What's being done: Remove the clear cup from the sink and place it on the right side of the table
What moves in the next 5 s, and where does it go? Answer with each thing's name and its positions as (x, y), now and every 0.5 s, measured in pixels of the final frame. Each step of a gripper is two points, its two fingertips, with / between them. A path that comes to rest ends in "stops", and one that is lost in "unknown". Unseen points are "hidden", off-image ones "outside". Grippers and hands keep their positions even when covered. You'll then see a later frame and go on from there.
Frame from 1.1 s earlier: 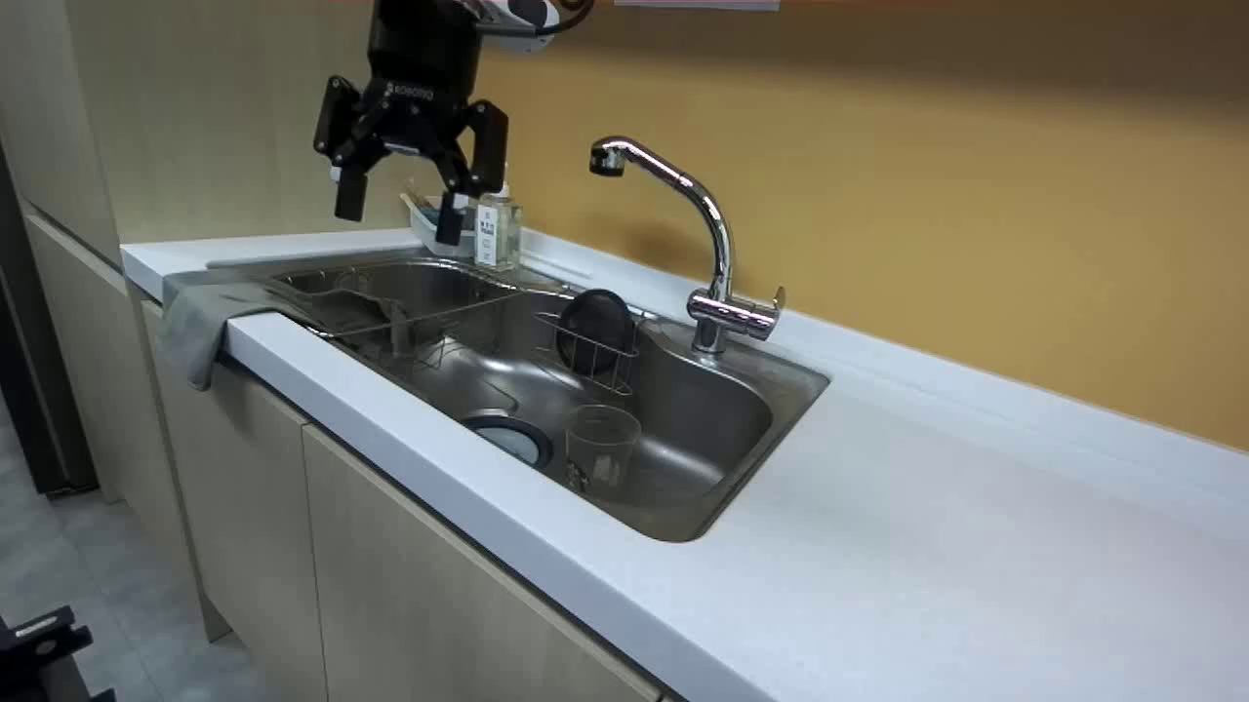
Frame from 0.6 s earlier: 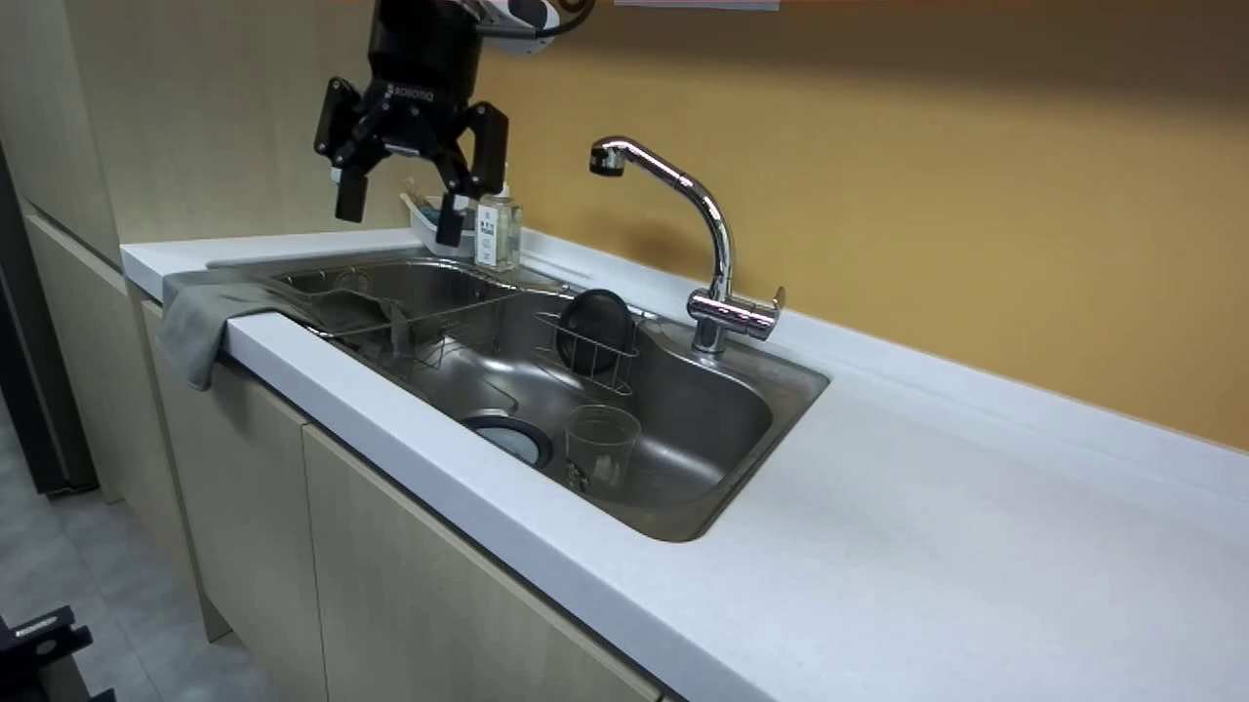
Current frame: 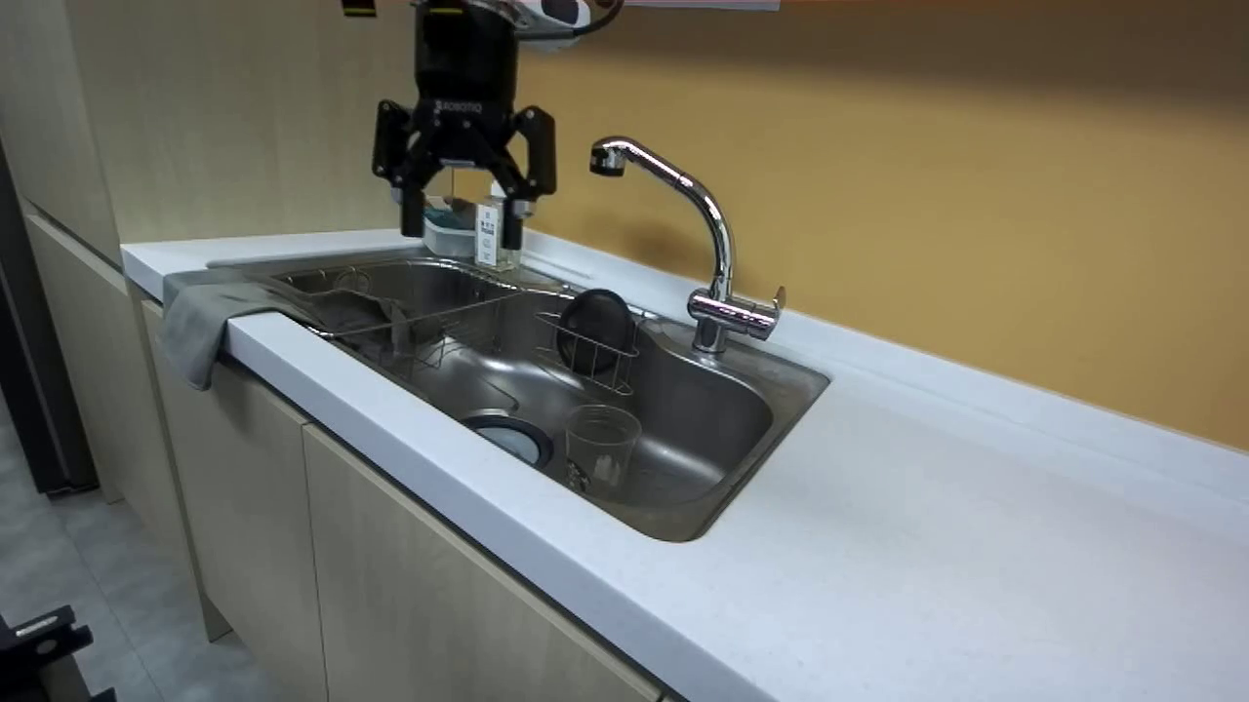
clear plastic cup: (599, 462) (599, 462) (599, 462) (599, 462) (599, 462) (599, 462) (599, 462) (596, 460) (590, 438) (593, 373) (612, 264)
gripper: (507, 248)/(415, 237) (649, 304)/(563, 297) (659, 352)/(583, 336) (664, 371)/(589, 357) (670, 421)/(598, 407) (666, 439)/(595, 426) (652, 458)/(592, 446) (630, 453)/(606, 449) (622, 439)/(619, 439) (625, 360)/(622, 359) (646, 235)/(643, 234)

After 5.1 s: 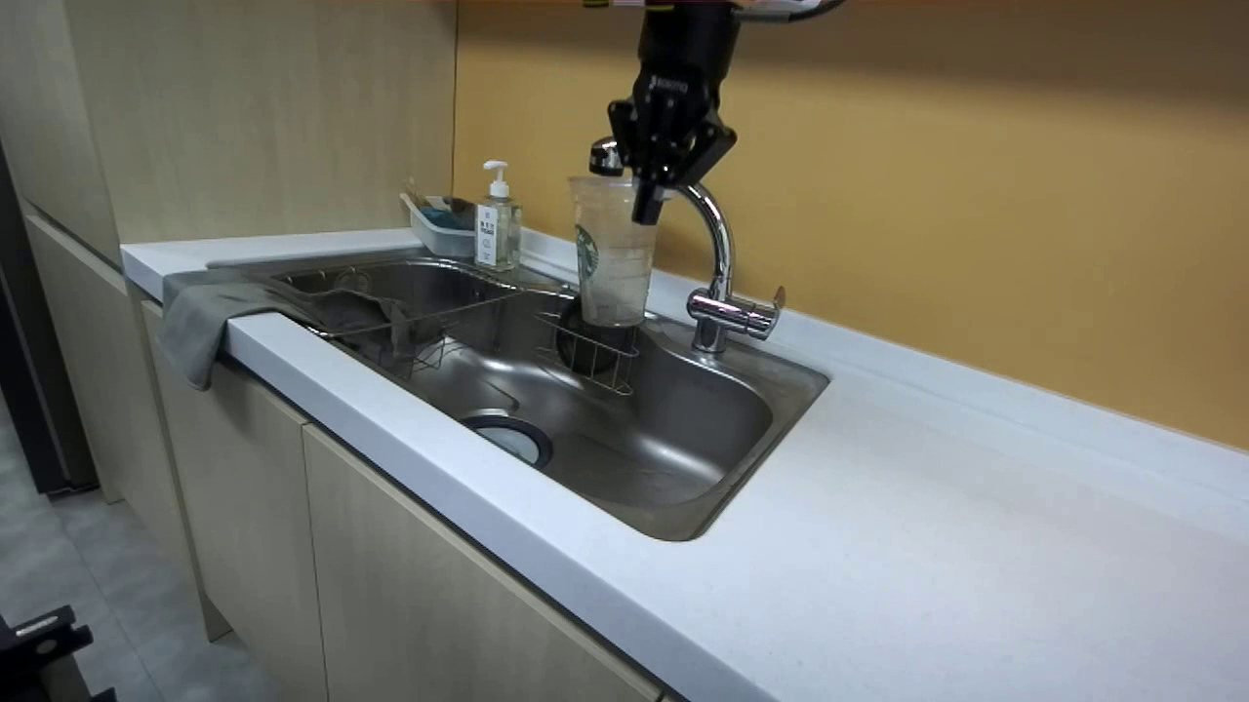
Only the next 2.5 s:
clear plastic cup: (615, 250) (653, 261) (767, 300) (789, 351) (802, 392) (816, 411)
gripper: (646, 224)/(643, 223) (673, 235)/(670, 234) (795, 280)/(793, 278) (814, 340)/(812, 337) (821, 381)/(820, 378) (838, 414)/(837, 411)

